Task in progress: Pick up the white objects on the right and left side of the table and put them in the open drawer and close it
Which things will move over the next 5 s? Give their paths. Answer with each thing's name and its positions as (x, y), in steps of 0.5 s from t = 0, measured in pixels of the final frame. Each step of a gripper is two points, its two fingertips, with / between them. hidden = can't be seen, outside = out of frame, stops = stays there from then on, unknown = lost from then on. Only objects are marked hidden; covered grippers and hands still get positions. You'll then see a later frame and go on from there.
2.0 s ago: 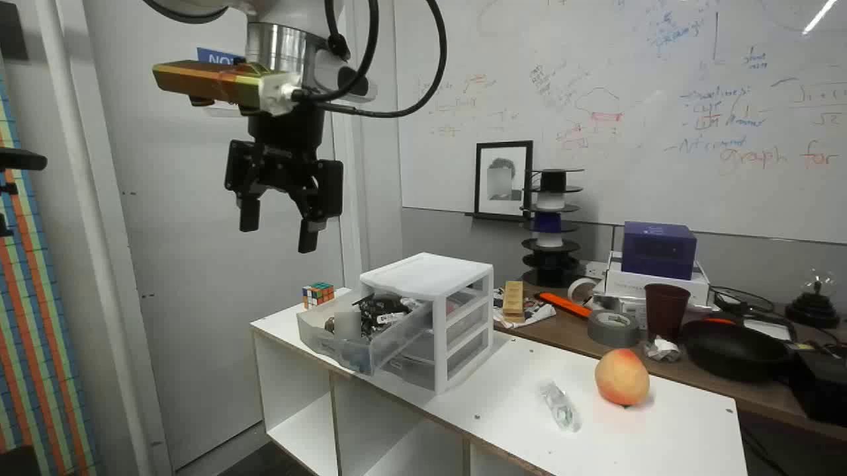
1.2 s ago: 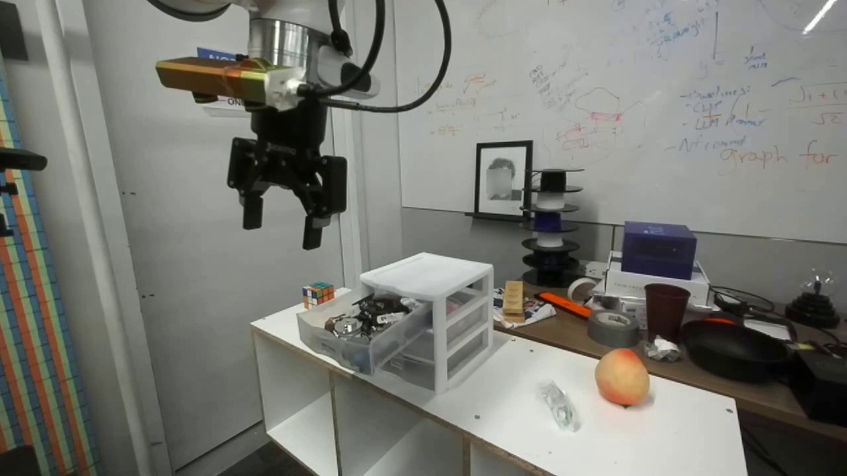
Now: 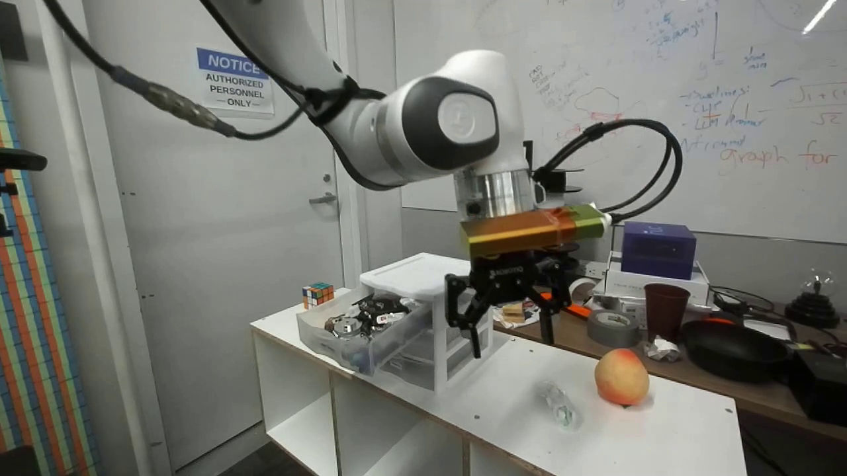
white item in clear plastic bag: (559, 405) (559, 405) (559, 405) (558, 405) (556, 407) (551, 365) (516, 283) (423, 286) (330, 289) (351, 299) (367, 323)
gripper: (546, 344)/(479, 357) (597, 368)/(537, 381) (598, 377)/(541, 385) (574, 406)/(531, 407) (554, 419)/(544, 419) (557, 378)/(549, 378) (519, 297)/(512, 298) (416, 267)/(410, 268) (323, 298)/(316, 299) (357, 304)/(351, 306) (376, 296)/(348, 302)

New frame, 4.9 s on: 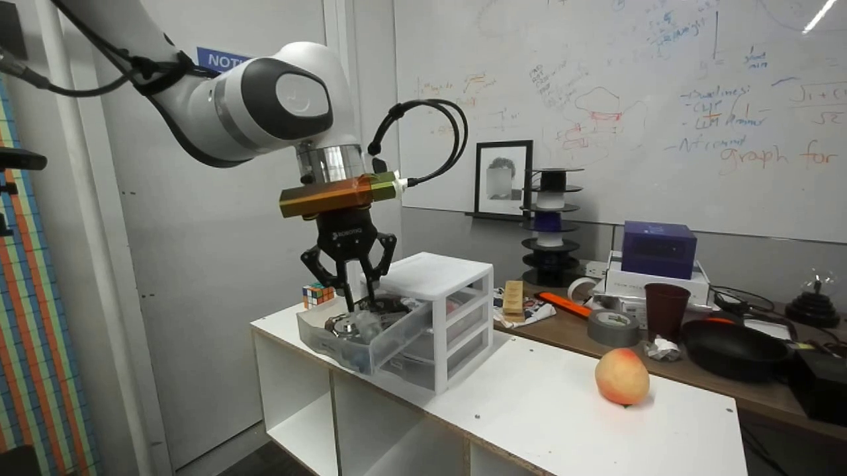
small white object: hidden hidden hidden hidden hidden hidden hidden hidden hidden (359, 275) (346, 222)
gripper: (373, 306)/(354, 310) (359, 245)/(311, 255) (314, 238)/(265, 250) (357, 285)/(321, 301) (379, 293)/(355, 312) (369, 297)/(346, 316) (366, 297)/(346, 314) (360, 312)/(353, 318) (369, 319)/(364, 323) (367, 285)/(360, 288) (348, 226)/(340, 229)

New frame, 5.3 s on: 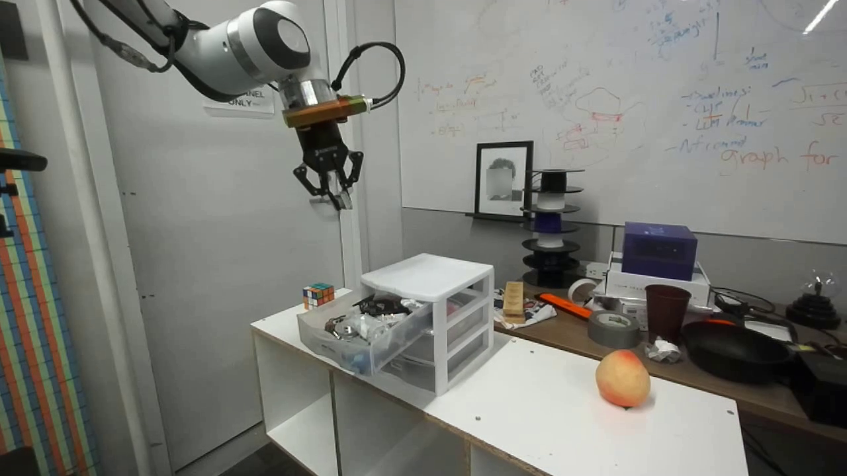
white item in clear plastic bag: (369, 325) (369, 325) (369, 325) (369, 325) (369, 325) (369, 325) (369, 325) (369, 325) (371, 325) (378, 324) (392, 317)
small white object: (339, 193) (330, 201) (353, 268) (362, 289) (371, 309) (371, 309) (371, 309) (371, 309) (371, 309) (375, 308) (386, 302)
translucent plastic drawer: (367, 327) (367, 327) (367, 327) (367, 327) (367, 327) (367, 327) (367, 327) (367, 327) (368, 326) (375, 323) (391, 315)
gripper: (350, 207)/(340, 210) (343, 223)/(329, 225) (364, 283)/(350, 284) (372, 304)/(354, 306) (390, 270)/(341, 277) (370, 254)/(311, 259) (311, 269)/(253, 262) (290, 326)/(245, 310) (297, 357)/(269, 346) (328, 365)/(325, 365) (348, 353)/(343, 353)

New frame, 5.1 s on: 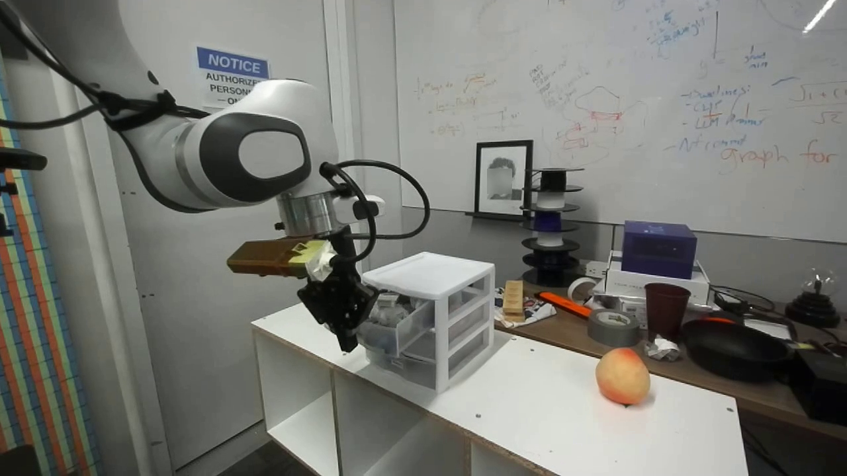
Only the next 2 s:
white item in clear plastic bag: (394, 316) (408, 310) (412, 308) hidden hidden
translucent plastic drawer: (393, 313) (407, 305) (411, 302) (422, 296) (427, 294)
gripper: (351, 350)/(347, 350) (380, 341)/(376, 341) (386, 340)/(382, 339) (398, 331)/(394, 330) (411, 294)/(407, 294)

